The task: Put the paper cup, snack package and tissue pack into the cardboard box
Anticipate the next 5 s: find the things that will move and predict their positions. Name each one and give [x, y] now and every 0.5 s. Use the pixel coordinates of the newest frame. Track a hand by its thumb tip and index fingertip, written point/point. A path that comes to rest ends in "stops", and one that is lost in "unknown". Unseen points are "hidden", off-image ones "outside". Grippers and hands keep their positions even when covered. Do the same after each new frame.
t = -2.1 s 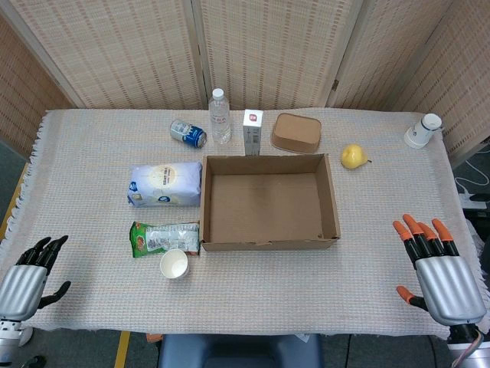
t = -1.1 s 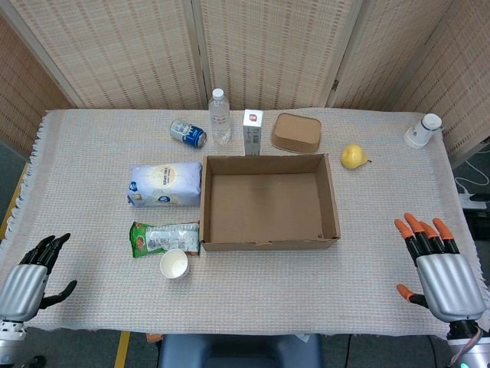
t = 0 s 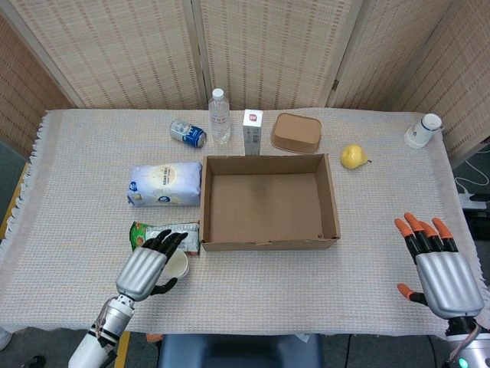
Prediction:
white paper cup: [175, 265] [175, 265] [175, 265] [175, 265] [174, 266] [167, 261] [147, 241] [163, 207] [228, 201] [251, 206] [254, 217]
left robot hand: [175, 280]/[187, 234] [174, 280]/[184, 237] [174, 282]/[184, 240] [176, 282]/[186, 242] [176, 281]/[185, 248] [168, 274]/[176, 247] [147, 255]/[155, 225] [163, 223]/[173, 190] [226, 216]/[239, 184] [242, 210]/[259, 168] [204, 215]/[219, 164]
right robot hand: [400, 285]/[397, 220] [400, 285]/[398, 220] [400, 285]/[398, 220] [401, 284]/[400, 219] [402, 283]/[401, 218] [403, 283]/[402, 217] [404, 282]/[404, 216] [404, 282]/[404, 216] [407, 280]/[409, 214] stops

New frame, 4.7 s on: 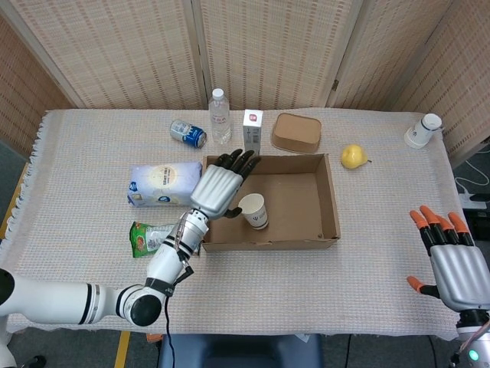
white paper cup: [254, 211] [255, 221] [255, 228] stops
green snack package: [165, 238] [165, 238] [165, 238] [165, 238] [165, 238] [165, 238] [165, 238] [164, 239] [158, 240] [146, 236] [158, 210]
left robot hand: [240, 209]/[260, 159] [179, 219]/[192, 168] [145, 237]/[154, 186] [151, 255]/[163, 209] [156, 256]/[168, 213] [158, 256]/[170, 215] [161, 257]/[173, 218] [164, 252]/[172, 226] [158, 250]/[164, 230] [145, 246]/[151, 226] [153, 222]/[163, 199]

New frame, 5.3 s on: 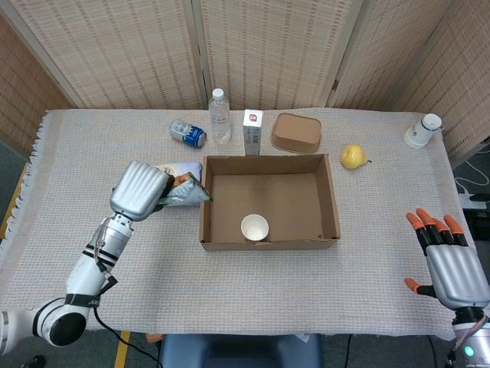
green snack package: [168, 192] [244, 186] [270, 192] [265, 213] stops
light blue tissue pack: [165, 184] [165, 184] [165, 184] [165, 184] [165, 184] [165, 184] [165, 184] [164, 184] [155, 176] [149, 166] [191, 174]
left robot hand: [162, 205]/[173, 180] [235, 198]/[248, 172] [263, 202]/[272, 176] [245, 189]/[264, 143] [178, 195]/[190, 149] [164, 201]/[174, 157] [166, 202]/[173, 161] [163, 201]/[169, 163] [152, 191]/[156, 157] [145, 184]/[153, 146] [182, 195]/[196, 154]
right robot hand: [407, 280]/[408, 214] [413, 276]/[418, 210] [419, 274]/[426, 209] [416, 276]/[423, 210] [412, 278]/[416, 213] [414, 277]/[418, 212] [416, 275]/[420, 211] [415, 275]/[419, 211] [413, 276]/[417, 212] [410, 277]/[414, 213] [409, 278]/[412, 213]

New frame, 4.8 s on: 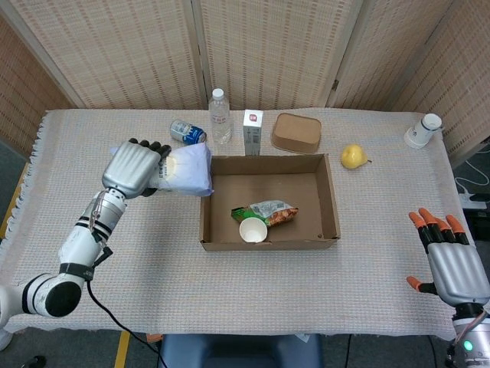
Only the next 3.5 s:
light blue tissue pack: [162, 169] [234, 182] [272, 187] [269, 185] stops
left robot hand: [155, 189]/[170, 149] [222, 204]/[236, 161] [262, 209]/[269, 166] [256, 199]/[264, 150] [243, 192]/[252, 140] [176, 178]/[184, 123] [87, 199]/[87, 145] [62, 238]/[60, 184]
right robot hand: [408, 278]/[411, 214] [411, 278]/[414, 213] [413, 277]/[417, 212] [412, 277]/[415, 212] [413, 277]/[416, 212] [406, 278]/[407, 213] [387, 280]/[382, 217] [384, 283]/[377, 221]

